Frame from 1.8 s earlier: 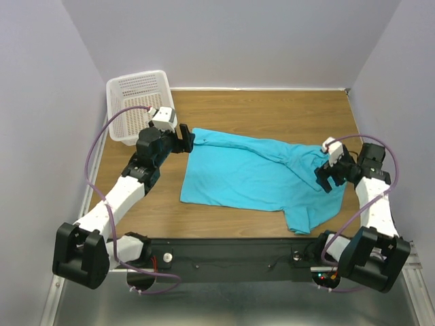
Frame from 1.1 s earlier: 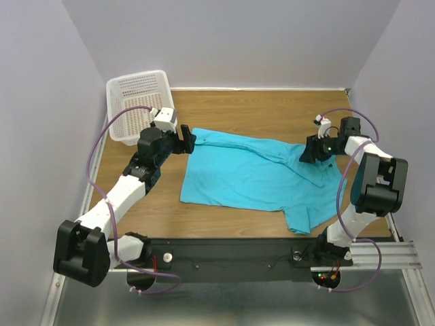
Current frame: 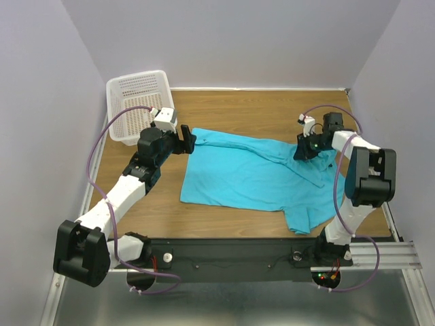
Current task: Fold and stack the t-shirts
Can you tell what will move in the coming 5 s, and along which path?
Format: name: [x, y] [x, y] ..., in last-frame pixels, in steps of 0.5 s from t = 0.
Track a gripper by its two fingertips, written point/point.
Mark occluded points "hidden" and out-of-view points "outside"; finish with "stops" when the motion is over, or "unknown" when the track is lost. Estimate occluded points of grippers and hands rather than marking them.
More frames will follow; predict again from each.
turquoise t-shirt: [262, 177] [262, 177] [262, 178] [262, 178] [262, 178] [262, 178] [260, 176] [256, 174] [255, 173] stops
left gripper: [196, 137]/[192, 152] [196, 137]/[192, 152] [196, 137]/[192, 153] [202, 137]/[196, 147] [209, 134]/[200, 137] [207, 134]/[202, 136] [204, 133]/[200, 134] [200, 130]/[197, 132] [200, 130]/[197, 131] [199, 127]/[196, 128] [199, 125]/[196, 126]
right gripper: [294, 158]/[300, 160] [296, 161]/[302, 163] [288, 188]/[304, 188] [298, 168]/[312, 171] [317, 151]/[327, 156] [324, 151]/[333, 156] [326, 148]/[334, 153] [327, 144]/[334, 149] [328, 145]/[332, 148] [333, 145]/[335, 148] [336, 140]/[339, 143]

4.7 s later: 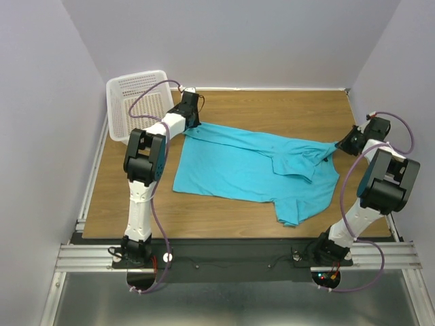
turquoise t-shirt: [255, 170] [255, 170] [255, 169] [256, 169] [258, 168] [259, 167] [260, 167] [260, 167] [260, 166] [262, 164] [262, 163]
right gripper: [336, 145]/[338, 147] [335, 137]/[340, 141] [333, 134]/[340, 138] [333, 140]/[337, 144] [338, 141]/[340, 143] [337, 133]/[348, 138] [326, 140]/[336, 146] [323, 144]/[331, 149] [328, 140]/[330, 143] [331, 137]/[334, 140] [334, 134]/[339, 139]

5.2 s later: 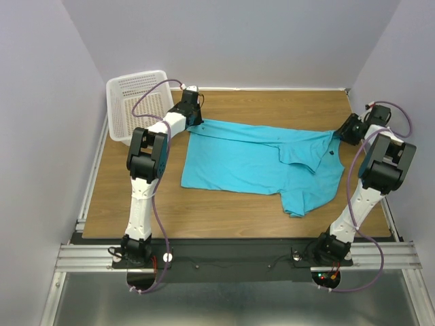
left gripper: [202, 123]/[198, 124] [202, 123]/[198, 124] [204, 119]/[199, 121] [206, 115]/[197, 118] [197, 123]/[189, 127] [191, 134]/[183, 138] [192, 141]/[185, 147] [236, 148]/[227, 154] [269, 152]/[259, 157] [278, 154]/[270, 158] [282, 156]/[276, 159]
right gripper: [334, 133]/[341, 139] [335, 131]/[340, 135] [330, 136]/[337, 140] [324, 143]/[335, 147] [321, 149]/[332, 155] [318, 157]/[329, 163] [320, 154]/[332, 159] [316, 160]/[327, 165] [318, 161]/[331, 167] [323, 160]/[335, 167] [325, 160]/[337, 167]

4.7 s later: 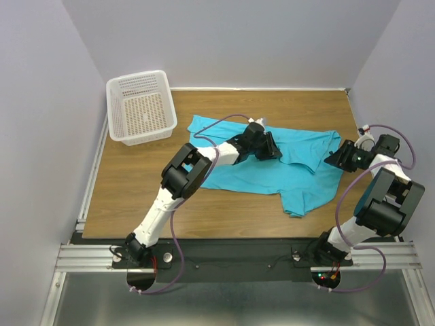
left gripper: [281, 155]/[274, 159] [283, 156]/[277, 159] [285, 157]/[280, 160] [286, 158]/[283, 160] [282, 158]/[278, 160] [281, 158]/[277, 160] [274, 154]/[267, 158] [245, 144]/[237, 150] [215, 132]/[211, 139] [209, 123]/[206, 129] [208, 128]/[206, 133]
right gripper: [324, 160]/[336, 167] [325, 160]/[337, 167] [326, 160]/[337, 167] [326, 160]/[338, 167] [324, 162]/[336, 168] [323, 160]/[334, 167] [326, 151]/[336, 157] [329, 140]/[338, 145] [326, 138]/[334, 143] [326, 138]/[332, 142] [329, 136]/[333, 139]

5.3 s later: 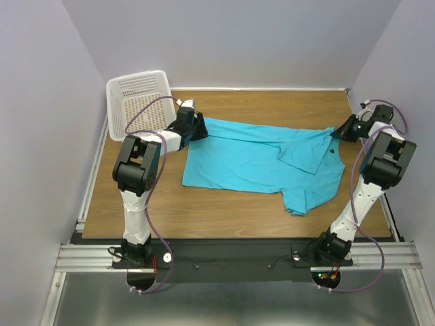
left gripper: [207, 134]/[205, 137] [207, 133]/[205, 137] [209, 128]/[207, 134] [205, 112]/[200, 126] [201, 142]/[195, 153] [197, 172]/[189, 179] [194, 178]/[190, 181] [186, 175]/[184, 177] [182, 173]/[181, 176] stops
right gripper: [331, 134]/[334, 137] [335, 136]/[338, 139] [336, 132]/[341, 137] [341, 120]/[351, 127] [332, 158]/[345, 163] [323, 195]/[338, 199] [321, 205]/[337, 209] [310, 206]/[328, 208] [300, 211]/[317, 210] [296, 212]/[310, 211] [294, 192]/[300, 194]

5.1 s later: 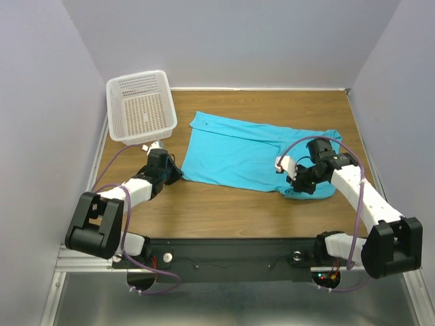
turquoise t-shirt: [263, 157] [263, 157] [264, 158] [264, 158] [263, 158] [263, 157] [262, 156] [262, 154] [264, 150] stops
left gripper: [183, 173]/[181, 176] [184, 172]/[182, 175] [184, 171]/[182, 174] [184, 171]/[183, 174] [185, 170]/[184, 172] [184, 169]/[183, 171] [183, 167]/[181, 170] [181, 162]/[179, 164] [184, 150]/[182, 153] [186, 145]/[185, 148] [186, 143]/[184, 147]
right gripper: [293, 187]/[298, 191] [291, 186]/[299, 192] [299, 192]/[312, 204] [300, 193]/[313, 206] [307, 188]/[316, 197] [321, 181]/[324, 184] [328, 177]/[332, 179] [329, 176]/[332, 179] [328, 170]/[331, 173] [327, 164]/[330, 167] [327, 163]/[330, 166]

